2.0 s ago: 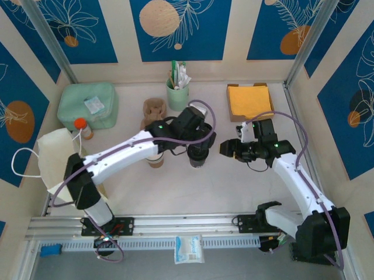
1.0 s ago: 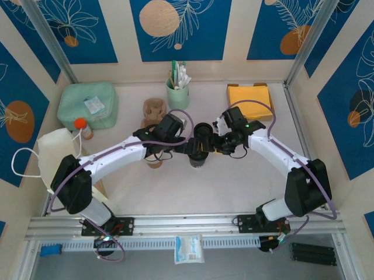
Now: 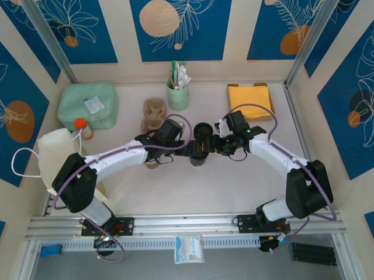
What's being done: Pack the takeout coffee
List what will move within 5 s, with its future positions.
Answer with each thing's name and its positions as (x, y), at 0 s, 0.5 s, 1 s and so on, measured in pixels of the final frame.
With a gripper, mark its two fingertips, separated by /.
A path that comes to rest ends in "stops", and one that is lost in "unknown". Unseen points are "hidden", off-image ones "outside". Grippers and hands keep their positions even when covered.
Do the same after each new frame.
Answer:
robot's left gripper: (175, 147)/(194, 148) (176, 145)/(195, 147) (171, 144)/(191, 146) (170, 147)/(189, 148) (170, 147)/(189, 149) (171, 146)/(190, 148) (169, 147)/(189, 149) (172, 143)/(192, 145) (176, 140)/(196, 142) stops
robot's right gripper: (204, 150)/(213, 151) (205, 150)/(214, 152) (206, 151)/(214, 153) (206, 151)/(215, 153) (206, 151)/(214, 153) (206, 151)/(214, 153) (204, 146)/(213, 148) (207, 144)/(215, 147) (213, 146)/(221, 149) (216, 150)/(224, 153) (214, 150)/(222, 153)

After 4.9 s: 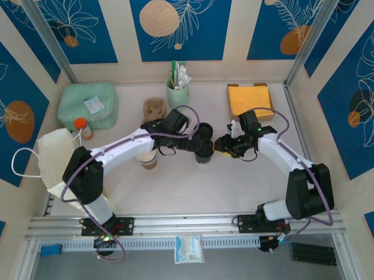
robot's left gripper: (177, 142)/(197, 145) (177, 144)/(197, 147) (179, 145)/(198, 148) (180, 144)/(199, 147) (182, 142)/(201, 145) (183, 137)/(202, 140) (165, 123)/(184, 124) (155, 124)/(174, 123) stops
robot's right gripper: (215, 150)/(222, 153) (214, 150)/(222, 153) (214, 150)/(221, 153) (214, 146)/(223, 150) (215, 149)/(225, 152) (215, 144)/(225, 146) (195, 145)/(213, 142) (196, 148)/(214, 143) (195, 148)/(213, 143) (195, 148)/(213, 143) (196, 151)/(212, 146)

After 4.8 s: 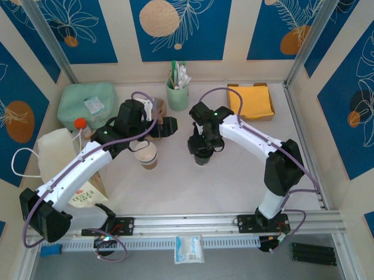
black coffee cup with lid: (203, 153) (204, 153) (216, 148) (239, 138) (250, 135) stops
robot's left gripper: (156, 124)/(175, 123) (156, 123)/(175, 123) (157, 124)/(176, 123) (176, 127)/(194, 129) (184, 132)/(202, 134) (187, 131)/(205, 133) (187, 128)/(205, 130) (180, 123)/(199, 127) (154, 115)/(174, 116) (140, 141)/(160, 140) (136, 143)/(157, 142)
robot's right gripper: (196, 151)/(213, 146) (197, 151)/(210, 146) (208, 146)/(221, 142) (239, 131)/(252, 132) (247, 129)/(260, 131) (245, 128)/(262, 132) (243, 124)/(264, 128) (245, 117)/(266, 122) (227, 112)/(246, 115) (177, 137)/(193, 134) (178, 165)/(193, 162)

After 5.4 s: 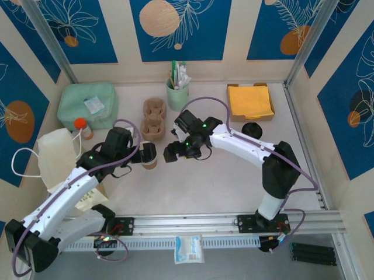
stack of brown paper cups: (147, 155) (147, 155) (153, 151) (161, 147) (169, 141) (178, 135) (184, 131) stops
robot's left gripper: (131, 152)/(152, 149) (134, 160)/(153, 156) (143, 156)/(160, 153) (152, 154)/(168, 151) (161, 146)/(175, 143) (172, 139)/(186, 136) (175, 138)/(189, 136) (156, 124)/(173, 123) (138, 124)/(154, 120) (139, 128)/(153, 125) (140, 129)/(152, 127)
robot's right gripper: (169, 160)/(185, 157) (166, 152)/(182, 150) (181, 145)/(197, 145) (188, 142)/(204, 143) (192, 142)/(209, 143) (196, 142)/(212, 143) (199, 141)/(216, 142) (190, 129)/(207, 130) (173, 129)/(192, 130) (169, 136)/(185, 139) (170, 135)/(185, 139)

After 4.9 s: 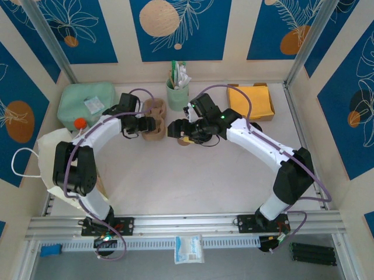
brown pulp cup carriers: (154, 120) (154, 120) (154, 119) (155, 119) (155, 119) (155, 119) (159, 120) (158, 125) (152, 130) (150, 133) (150, 135)
robot's left gripper: (140, 129)/(152, 127) (139, 129)/(152, 127) (139, 130)/(151, 129) (143, 130)/(147, 130) (141, 127)/(146, 126) (141, 131)/(147, 130) (145, 130)/(146, 130) (142, 129)/(142, 129) (137, 141)/(137, 141) (135, 146)/(136, 146) (135, 147)/(136, 147)
robot's right gripper: (170, 135)/(185, 139) (170, 135)/(185, 139) (170, 135)/(185, 138) (171, 134)/(185, 138) (170, 135)/(185, 139) (171, 135)/(185, 139) (171, 136)/(185, 140) (171, 137)/(185, 141) (163, 140)/(176, 144) (155, 147)/(165, 151) (155, 151)/(162, 155)

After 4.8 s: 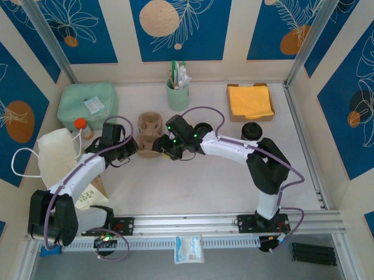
robot's left gripper: (135, 147)/(136, 147) (136, 147)/(136, 147) (135, 148)/(136, 147) (131, 148)/(138, 144) (125, 137)/(135, 131) (129, 134)/(138, 128) (129, 129)/(137, 123) (125, 127)/(133, 121) (127, 123)/(132, 118) (130, 118)/(131, 117) (131, 118)/(131, 117)
robot's right gripper: (155, 150)/(164, 154) (154, 150)/(161, 153) (153, 149)/(158, 151) (154, 146)/(154, 146) (154, 143)/(154, 143) (152, 139)/(153, 139) (155, 141)/(156, 141) (157, 143)/(157, 143) (156, 140)/(156, 141) (157, 141)/(157, 141) (162, 137)/(170, 141)

